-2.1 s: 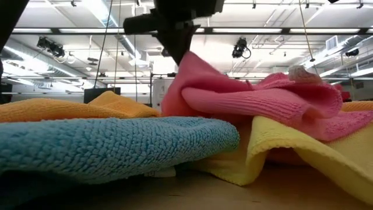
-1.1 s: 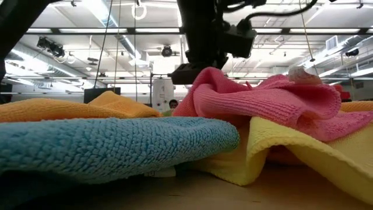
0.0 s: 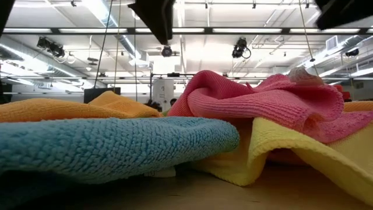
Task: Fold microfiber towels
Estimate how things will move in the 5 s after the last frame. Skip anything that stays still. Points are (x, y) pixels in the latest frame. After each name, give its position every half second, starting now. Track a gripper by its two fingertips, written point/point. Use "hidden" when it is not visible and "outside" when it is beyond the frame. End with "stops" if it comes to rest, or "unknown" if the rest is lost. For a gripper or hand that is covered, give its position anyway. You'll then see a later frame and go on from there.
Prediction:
pink microfiber towel: (265, 104) (265, 105) (265, 106) (268, 107) (273, 106) (279, 107) (277, 108) (274, 108) stops
robot's left gripper: (170, 40)/(165, 45) (159, 39)/(154, 43) (157, 35)/(153, 39) stops
robot's right gripper: (340, 22)/(313, 32) (262, 71)/(245, 67) (256, 100)/(243, 96) (261, 101)/(257, 99) (328, 58)/(320, 59) outside outside/(353, 79) outside/(340, 118) (363, 110)/(326, 85) outside/(336, 97) (357, 124)/(326, 98)

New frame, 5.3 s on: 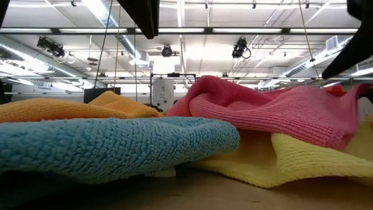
pink microfiber towel: (272, 109) (271, 106) (271, 103) (268, 97) (252, 81) (236, 65) (241, 24) (223, 25) (215, 26) (211, 23) (207, 20)
robot's left gripper: (156, 37)/(152, 40) (156, 37)/(152, 40) (156, 37)/(152, 40) (168, 34)/(164, 36) outside outside outside outside outside outside outside
robot's right gripper: (352, 102)/(323, 76) (346, 107)/(322, 87) (343, 104)/(342, 103) (333, 50)/(332, 49) outside outside outside outside outside outside outside

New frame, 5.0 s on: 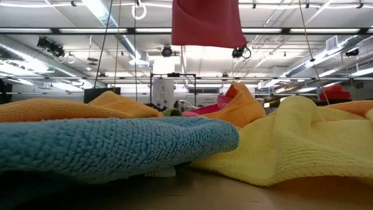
pink microfiber towel: (207, 20) (313, 54) (332, 64) (292, 59) (269, 56) (250, 53) (233, 52) (229, 54) (225, 57) (222, 58) (222, 58)

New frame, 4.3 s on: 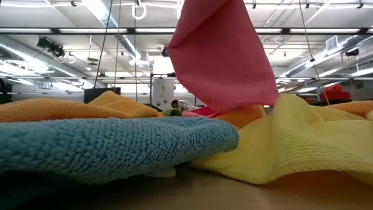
pink microfiber towel: (223, 58) (222, 58) (221, 58) (220, 58) (218, 59) (215, 60) (207, 61) (210, 61) (212, 61) stops

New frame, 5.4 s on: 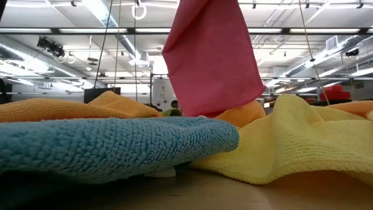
pink microfiber towel: (212, 59) (207, 58) (205, 57) (203, 57) (206, 58) (216, 59) (218, 61) (214, 63) (208, 61) (204, 58) (201, 54)
robot's left gripper: outside outside outside outside outside (175, 2)/(180, 4) (184, 6)/outside outside outside outside outside

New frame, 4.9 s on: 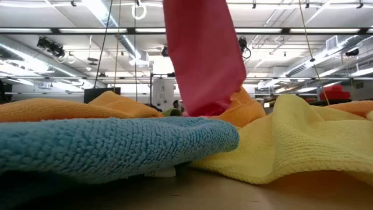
pink microfiber towel: (204, 55) (206, 46) (285, 16) (340, 16) (298, 39) (303, 42) (304, 41) (300, 41) (302, 41) (302, 41) (209, 36)
robot's left gripper: outside outside outside outside outside (197, 49)/(188, 39) outside outside outside outside outside

